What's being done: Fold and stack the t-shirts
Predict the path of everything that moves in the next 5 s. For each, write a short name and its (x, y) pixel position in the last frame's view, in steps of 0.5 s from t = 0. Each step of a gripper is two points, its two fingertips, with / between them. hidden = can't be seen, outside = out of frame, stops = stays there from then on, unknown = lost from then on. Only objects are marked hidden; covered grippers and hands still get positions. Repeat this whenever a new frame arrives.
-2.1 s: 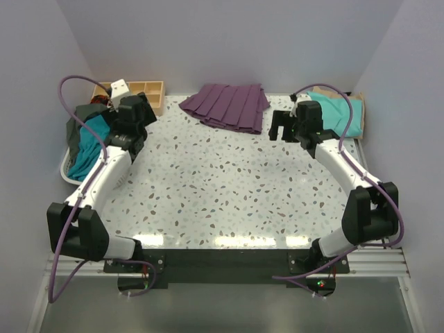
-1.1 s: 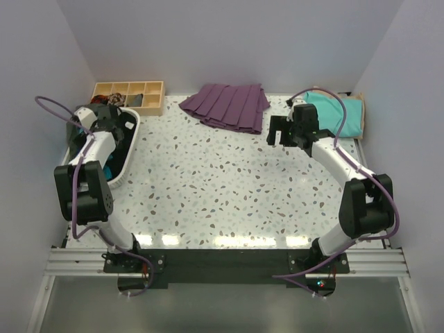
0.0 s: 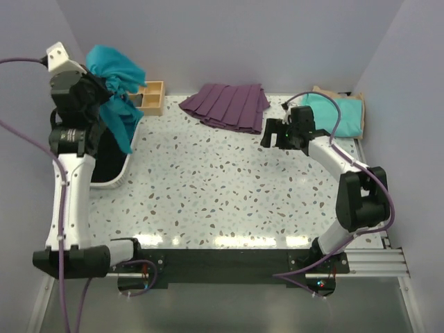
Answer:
teal t-shirt: (117, 92) (184, 128) (197, 178) (207, 173) (234, 160) (261, 146) (270, 157) (251, 170) (258, 173) (264, 168) (266, 167)
robot's left gripper: (103, 80)/(103, 80) (180, 138)/(180, 138) (199, 164)/(221, 168) (166, 141)/(191, 137) (149, 156)/(173, 150) (157, 158)/(180, 153) (170, 161)/(192, 157) (169, 158)/(191, 155) (190, 162)/(210, 163) (214, 185)/(233, 188) (229, 183)/(245, 184)
robot's right gripper: (262, 144)/(282, 145) (273, 131)/(295, 131) (256, 153)/(276, 150) (218, 176)/(235, 168) (206, 170)/(207, 169) (247, 131)/(247, 131) (270, 151)/(270, 151) (268, 134)/(268, 134) (266, 150)/(266, 150) (277, 142)/(277, 142) (276, 142)/(276, 142)

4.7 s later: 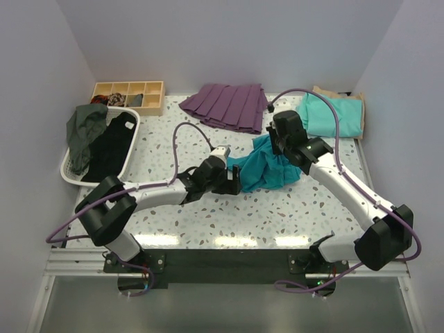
teal t-shirt: (266, 167) (266, 167) (252, 176) (238, 185) (226, 193) (215, 191) (212, 191) (212, 191) (215, 194) (220, 196) (226, 192)
robot's left gripper: (222, 184)/(241, 187) (233, 186)/(243, 186) (230, 179)/(230, 179) (179, 155)/(179, 155) (169, 169)/(169, 169) (159, 163)/(159, 163) (165, 162)/(165, 162) (166, 164)/(166, 164) (160, 165)/(160, 164) (160, 168)/(184, 164) (196, 191)/(218, 196)
robot's right gripper: (277, 141)/(277, 141) (276, 142)/(276, 142) (281, 144)/(281, 144) (283, 163)/(283, 163) (258, 176)/(273, 171) (263, 185)/(279, 180) (258, 200)/(272, 196) (259, 198)/(259, 198) (272, 176)/(272, 176) (270, 173)/(270, 173) (263, 149)/(263, 149)

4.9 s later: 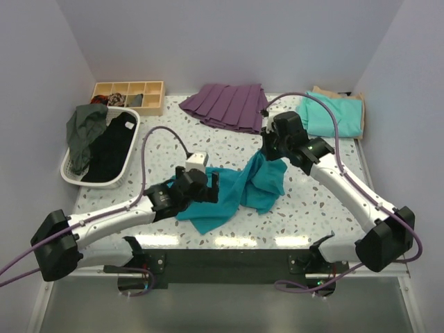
teal t-shirt: (226, 192) (223, 190) (221, 188) (224, 186) (237, 184) (243, 185) (224, 188) (207, 192) (207, 185) (200, 177) (195, 177)
robot's left gripper: (194, 185)/(217, 189) (204, 217)/(223, 229) (208, 223)/(221, 231) (212, 227)/(212, 227) (207, 196)/(207, 196) (156, 166)/(156, 166) (125, 142)/(125, 142) (155, 148)/(155, 148) (152, 111)/(152, 111) (138, 122)/(138, 122) (135, 120)/(143, 118)
robot's right gripper: (263, 150)/(263, 150) (262, 145)/(262, 145) (263, 144)/(263, 144) (264, 145)/(264, 145) (277, 152)/(277, 152) (317, 156)/(317, 156) (318, 132)/(318, 132) (263, 146)/(263, 146) (261, 136)/(261, 136) (244, 133)/(244, 133) (254, 132)/(274, 128)

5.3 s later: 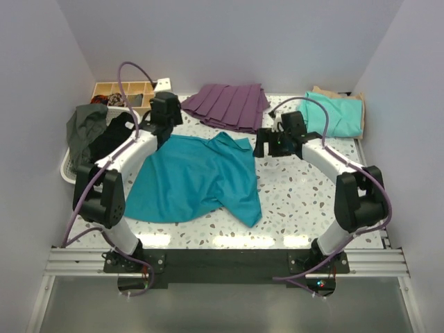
teal t-shirt: (195, 177) (195, 177) (196, 176) (205, 173) (206, 170) (206, 170) (206, 170) (206, 170) (206, 170) (205, 169) (203, 167)
robot's left gripper: (164, 116)/(175, 114) (172, 149)/(181, 148) (174, 158)/(182, 156) (177, 152)/(185, 151) (174, 153)/(183, 152) (166, 158)/(176, 155) (163, 199)/(172, 195) (159, 204)/(169, 200) (158, 204)/(167, 200) (157, 204)/(167, 200) (157, 176)/(167, 172)
robot's right gripper: (254, 154)/(272, 153) (248, 167)/(256, 168) (254, 166)/(254, 166) (274, 137)/(274, 137) (258, 123)/(274, 124) (268, 164)/(286, 165) (264, 204)/(278, 206) (259, 206)/(268, 207) (261, 204)/(273, 206) (260, 195)/(260, 195) (251, 147)/(251, 147)

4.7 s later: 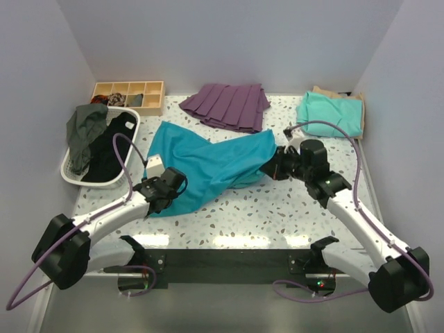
robot's left gripper: (157, 195)/(168, 191) (161, 170)/(170, 168) (162, 170)/(172, 167) (163, 172)/(172, 169) (160, 179)/(170, 177) (157, 182)/(167, 179) (157, 184)/(167, 181) stops
robot's right gripper: (261, 168)/(261, 168) (239, 137)/(239, 137) (237, 138)/(249, 138) (250, 148)/(259, 148) (251, 150)/(252, 150) (254, 147)/(254, 147) (255, 146)/(255, 146) (255, 150)/(265, 150) (261, 151)/(271, 152) (260, 149)/(266, 149) (261, 150)/(261, 150)

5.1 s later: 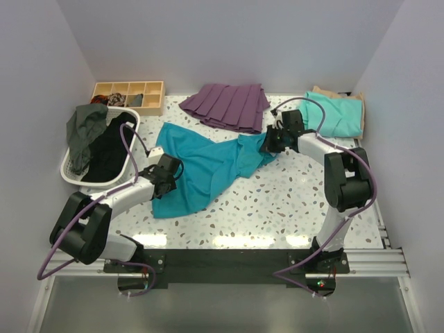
teal t-shirt: (203, 168) (205, 167) (206, 166) (206, 166) (207, 164) (200, 163) (194, 173) (218, 218) (227, 219) (226, 206) (222, 188)
robot's left gripper: (157, 187)/(167, 184) (155, 189)/(166, 185) (158, 210)/(170, 206) (153, 218)/(166, 211) (161, 207)/(161, 207) (139, 147)/(139, 147) (66, 138)/(66, 138) (98, 167)/(98, 167) (165, 165)/(165, 165) (165, 151)/(165, 151) (155, 143)/(155, 143)
robot's right gripper: (261, 150)/(261, 150) (266, 133)/(266, 133) (267, 139)/(267, 139) (268, 140)/(268, 140) (270, 140)/(270, 140) (293, 124)/(293, 124) (365, 146)/(365, 146) (373, 164)/(373, 164) (299, 130)/(299, 130) (276, 125)/(276, 125) (273, 111)/(273, 111)

